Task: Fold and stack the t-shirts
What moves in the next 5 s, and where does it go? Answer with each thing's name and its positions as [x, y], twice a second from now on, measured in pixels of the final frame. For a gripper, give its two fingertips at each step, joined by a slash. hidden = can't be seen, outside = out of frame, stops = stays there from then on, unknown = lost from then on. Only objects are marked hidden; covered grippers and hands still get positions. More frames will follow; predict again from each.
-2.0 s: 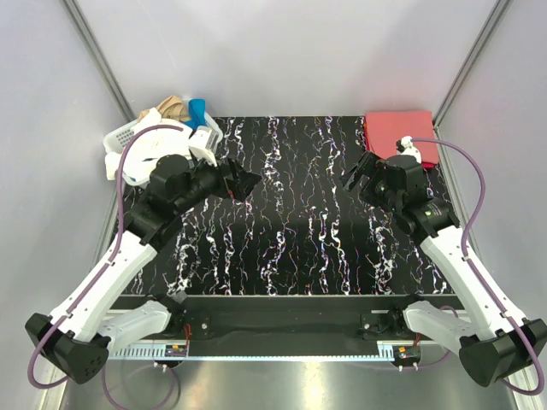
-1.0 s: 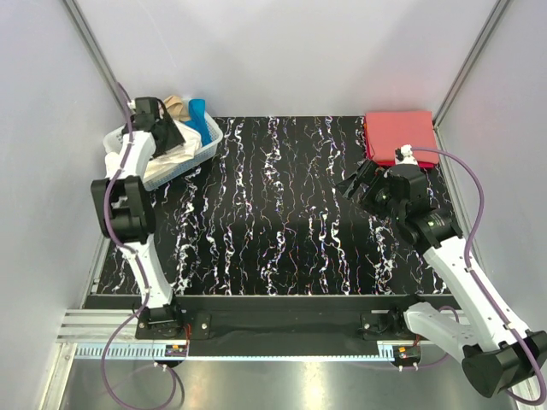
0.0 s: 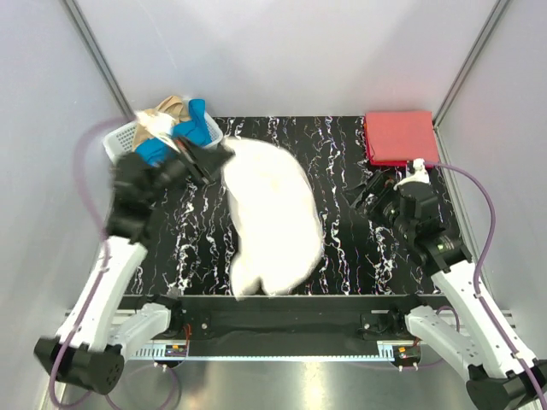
white t-shirt with red print: [273, 218] [307, 241] [311, 239] [298, 222] [278, 210] [284, 209] [310, 204] [315, 203] [315, 203] [312, 204] [301, 208]
robot's left gripper: [233, 152]/[236, 153] [234, 237]/[247, 233] [259, 259]/[260, 259] [226, 156]/[239, 152] [225, 218]/[242, 216] [215, 206]/[234, 205] [222, 210]/[240, 208] [231, 225]/[248, 218] [215, 200]/[232, 191] [231, 196]/[231, 196] [227, 160]/[227, 160]
robot's right gripper: [345, 193]/[366, 205] [338, 221]/[359, 234] [346, 206]/[367, 220] [353, 203]/[374, 217] [327, 237]/[342, 248] [321, 243]/[321, 243] [377, 199]/[381, 202] [364, 216]/[372, 224] [355, 225]/[364, 233] stops

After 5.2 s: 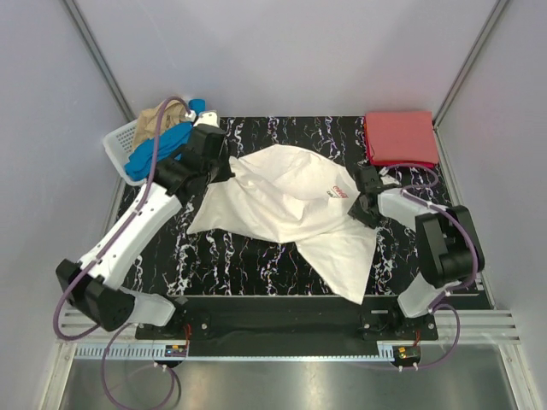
white t-shirt with red print: [296, 209] [295, 199] [295, 190] [295, 190] [295, 190] [295, 192] [299, 195] [305, 197] [304, 196] [304, 196] [301, 175]
robot's left gripper: [226, 168]/[226, 168] [206, 172]/[206, 172] [208, 180]/[208, 180] [211, 185]/[211, 185] [213, 185]/[213, 185] [214, 175]/[214, 175] [244, 165]/[245, 165] [220, 197]/[236, 196] [216, 223]/[230, 219] [224, 221]/[227, 220] [212, 141]/[212, 141]
robot's right gripper: [356, 218]/[366, 225] [356, 192]/[357, 193] [365, 192]/[374, 197] [377, 242]/[385, 250] [376, 251]/[380, 255] [401, 217]/[401, 217] [415, 207]/[415, 207] [403, 205]/[403, 205] [396, 206]/[396, 206] [392, 207]/[392, 207] [422, 144]/[422, 144]

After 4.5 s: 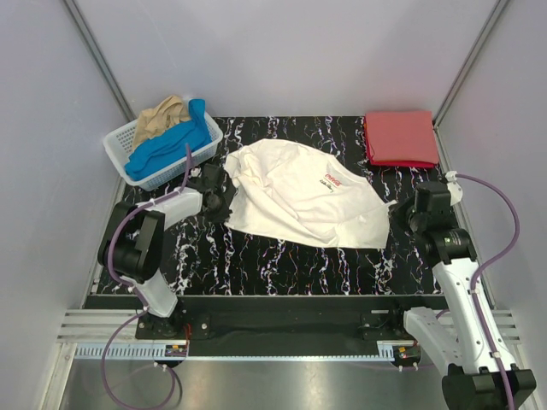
white t-shirt with red print: [304, 196] [301, 174] [302, 193] [302, 212] [306, 221] [311, 223] [316, 225] [300, 248] [285, 248] stops
robot's left gripper: [225, 220]/[227, 220] [208, 129]/[208, 129] [116, 140]/[116, 140] [160, 133]/[160, 133] [175, 89]/[175, 89] [150, 109]/[150, 109] [92, 157]/[92, 157] [163, 130]/[163, 130] [183, 173]/[183, 173] [182, 164]/[182, 164] [178, 180]/[178, 180]
robot's right gripper: [392, 208]/[392, 208] [428, 135]/[428, 135] outside [505, 85]/[505, 85] [454, 40]/[454, 40] [483, 66]/[483, 66] outside [427, 74]/[427, 74] [357, 139]/[357, 139] [351, 136]/[351, 136] [369, 166]/[369, 166]

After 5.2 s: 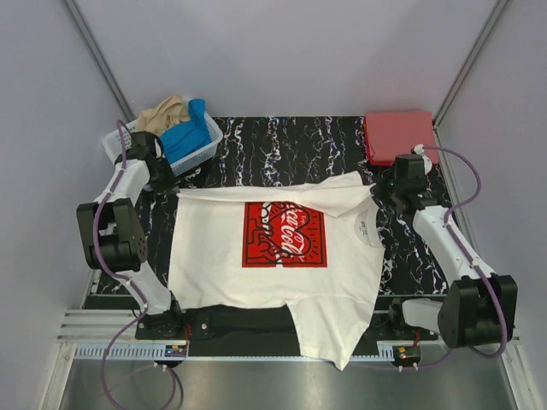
robot's left gripper: [178, 191]/[178, 191] [178, 216]/[178, 216] [175, 222]/[175, 222] [175, 226]/[175, 226] [161, 229]/[173, 224] [211, 198]/[222, 195] [220, 208]/[231, 204] [218, 207]/[229, 203] [219, 206]/[229, 202] [218, 206]/[230, 202] [230, 191]/[242, 188]
robot's right gripper: [373, 189]/[373, 189] [374, 219]/[374, 219] [373, 228]/[373, 228] [371, 236]/[371, 236] [370, 240]/[376, 245] [356, 200]/[367, 207] [356, 183]/[365, 187] [356, 188]/[356, 188] [366, 204]/[366, 204] [366, 206]/[369, 208] [372, 188]/[373, 188]

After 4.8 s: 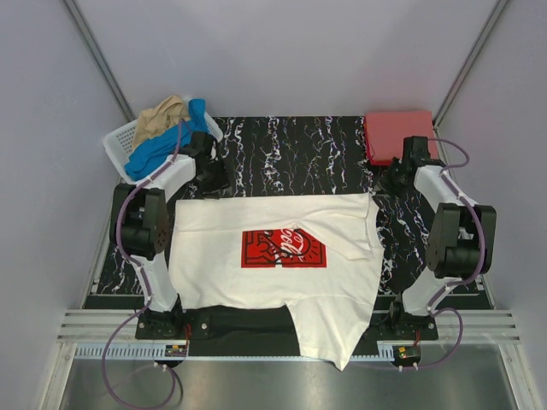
white t-shirt with red print: [280, 260] [280, 260] [284, 248] [286, 239] stops
robot's left gripper: [220, 197]/[232, 193] [237, 199]/[249, 196] [232, 201]/[245, 198] [230, 182]/[243, 180] [226, 172]/[241, 169] [223, 195]/[238, 194] stops
robot's right gripper: [374, 191]/[376, 193] [364, 198]/[364, 198] [356, 186]/[356, 186] [350, 159]/[350, 159] [337, 181]/[346, 188] [332, 225]/[345, 235] [332, 216]/[348, 227] [339, 221]/[355, 233] [333, 214]/[348, 225] [335, 215]/[348, 223] [330, 218]/[343, 225]

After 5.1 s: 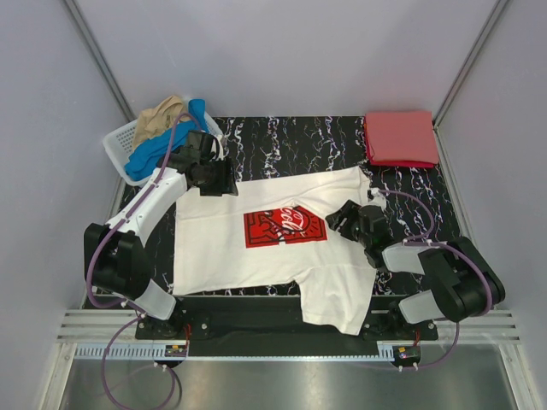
robot's left gripper: [222, 194]/[237, 193] [222, 194]/[237, 193] [222, 194]/[237, 192] [222, 194]/[237, 192] [222, 194]/[237, 192] [222, 194]/[237, 193] [199, 205]/[214, 202] [200, 211]/[214, 207] [192, 211]/[206, 207] [192, 205]/[207, 200] [263, 182]/[276, 179]
robot's right gripper: [327, 217]/[340, 223] [329, 214]/[342, 218] [331, 216]/[340, 218] [330, 213]/[334, 214] [336, 210]/[345, 217] [338, 218]/[338, 218] [344, 226]/[344, 227] [344, 164]/[344, 164] [351, 167]/[351, 167] [347, 152]/[347, 153] [366, 168]/[374, 174]

